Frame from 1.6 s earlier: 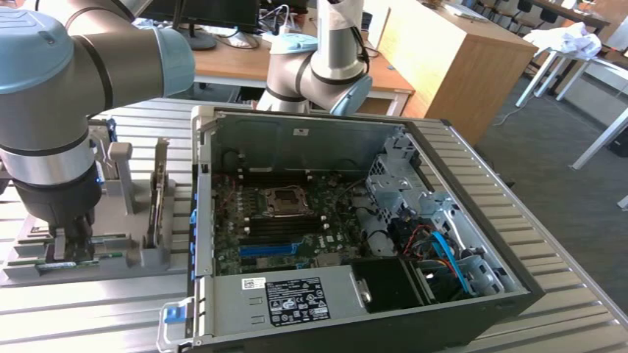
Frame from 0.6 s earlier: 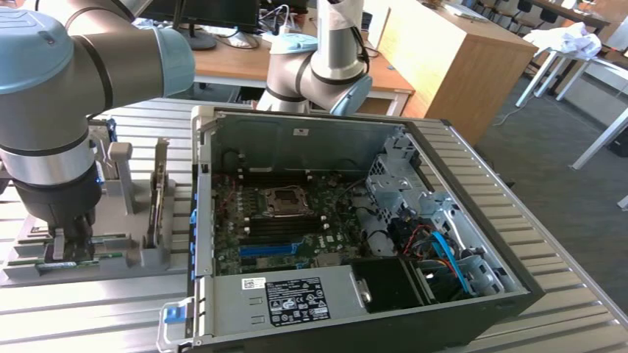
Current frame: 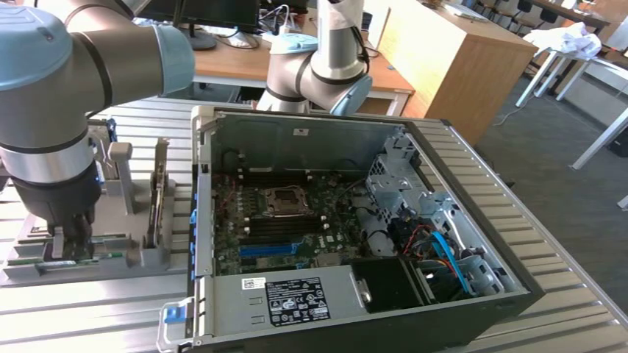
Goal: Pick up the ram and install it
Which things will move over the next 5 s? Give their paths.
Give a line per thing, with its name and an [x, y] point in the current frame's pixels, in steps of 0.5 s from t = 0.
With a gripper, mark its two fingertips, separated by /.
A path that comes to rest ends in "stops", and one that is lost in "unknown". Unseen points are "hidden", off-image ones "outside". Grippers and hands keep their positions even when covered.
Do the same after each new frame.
green RAM stick: [65, 261] [63, 257] [61, 251] [58, 243] [55, 235] [52, 226] [48, 217] [44, 208] [41, 197] [38, 189] [34, 181]
gripper: [84, 257]/[83, 258] [83, 253]/[82, 254] [81, 246]/[81, 247] [78, 238]/[78, 240] [75, 230]/[75, 231] [72, 221]/[72, 222] [69, 213]/[69, 214] [66, 203]/[66, 204] [62, 191]/[62, 192] [60, 183]/[59, 184] [57, 174]/[57, 175]

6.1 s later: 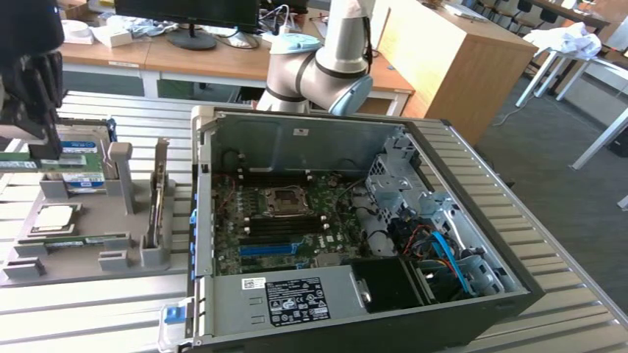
green RAM stick: [27, 163] [25, 155] [24, 152] [25, 152] [31, 152] [41, 152] [52, 152] [65, 152] [77, 153] [92, 153] [106, 153]
gripper: [50, 155]/[50, 156] [47, 146]/[47, 147] [46, 144]/[46, 145] [47, 144]/[47, 145] [54, 144]/[54, 145] [65, 144]/[65, 145] [77, 145]/[77, 146] [91, 145]/[91, 146] [104, 146]/[104, 146] [117, 146]/[117, 147] [132, 146]/[132, 147]

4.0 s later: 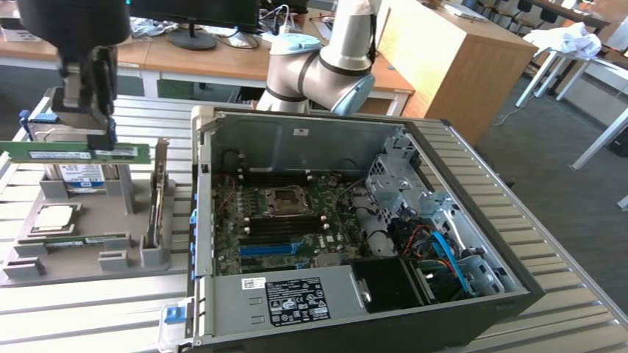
green RAM stick: [77, 153] [92, 153] [106, 153] [123, 154] [140, 154] [157, 154] [171, 155] [185, 155] [198, 156] [212, 156] [224, 157]
gripper: [104, 146]/[104, 146] [117, 146]/[117, 147] [132, 146]/[132, 147] [147, 147]/[147, 148] [164, 147]/[164, 148] [179, 148]/[179, 149] [194, 148]/[194, 149] [207, 149]/[207, 150] [220, 149]/[220, 150] [232, 149]/[232, 150] [243, 150]/[244, 151]

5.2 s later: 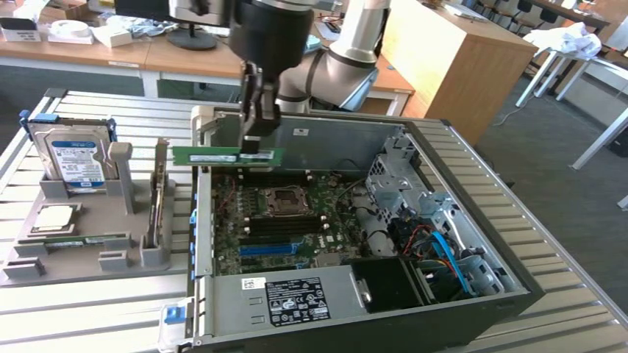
green RAM stick: [229, 157] [239, 157] [249, 157] [258, 157] [266, 158] [275, 158] [285, 158] [293, 159] [299, 159] [303, 159] [308, 160]
gripper: [248, 150]/[248, 151] [259, 150]/[259, 151] [268, 151]/[268, 152] [276, 151]/[276, 152] [285, 151]/[285, 152] [295, 152]/[295, 152] [304, 152]/[304, 153] [312, 152]/[313, 153] [320, 153]/[320, 154] [327, 153]/[327, 154] [329, 153]/[330, 154]

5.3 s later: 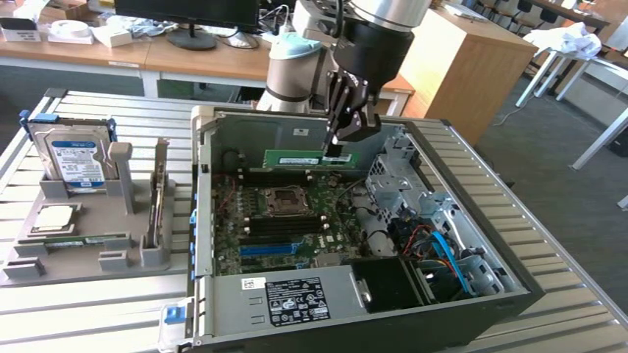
green RAM stick: [310, 160] [309, 157] [308, 154] [307, 152] [306, 150] [306, 148] [305, 146] [305, 146] [304, 149] [303, 153] [302, 157]
gripper: [329, 153]/[330, 154] [328, 151]/[329, 152] [327, 148]/[327, 149] [326, 146]/[326, 147] [325, 144]/[325, 145] [324, 142]/[324, 143] [323, 140]/[324, 141] [323, 140]/[324, 141] [322, 143]/[323, 144] [321, 148]/[321, 148] [320, 152]/[320, 153]

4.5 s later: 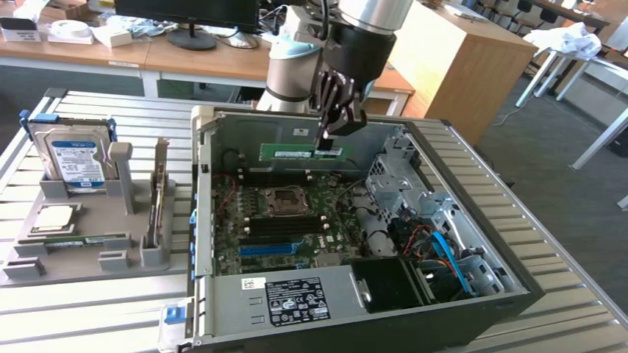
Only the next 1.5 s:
gripper: [321, 148]/[321, 148] [320, 152]/[320, 153] [319, 157]/[319, 157] [317, 160]/[318, 161]

